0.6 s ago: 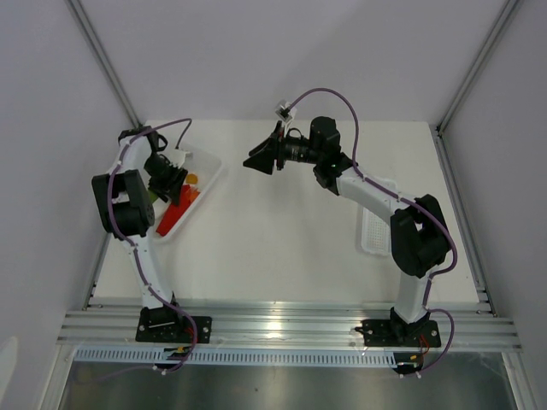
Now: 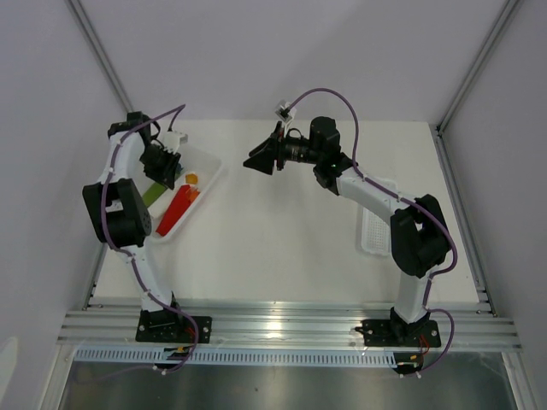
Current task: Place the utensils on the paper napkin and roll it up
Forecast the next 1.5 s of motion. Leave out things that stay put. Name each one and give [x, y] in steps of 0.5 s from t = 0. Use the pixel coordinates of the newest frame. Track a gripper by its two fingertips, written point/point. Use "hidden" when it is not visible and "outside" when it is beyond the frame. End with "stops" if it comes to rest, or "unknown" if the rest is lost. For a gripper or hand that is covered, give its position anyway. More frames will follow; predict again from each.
robot's left gripper: [169, 187]/[174, 189] [149, 172]/[157, 174] [126, 200]/[137, 202] [123, 226]/[134, 227]
robot's right gripper: [244, 163]/[250, 154] [273, 153]/[286, 146] [370, 134]/[391, 137] [393, 143]/[414, 152]

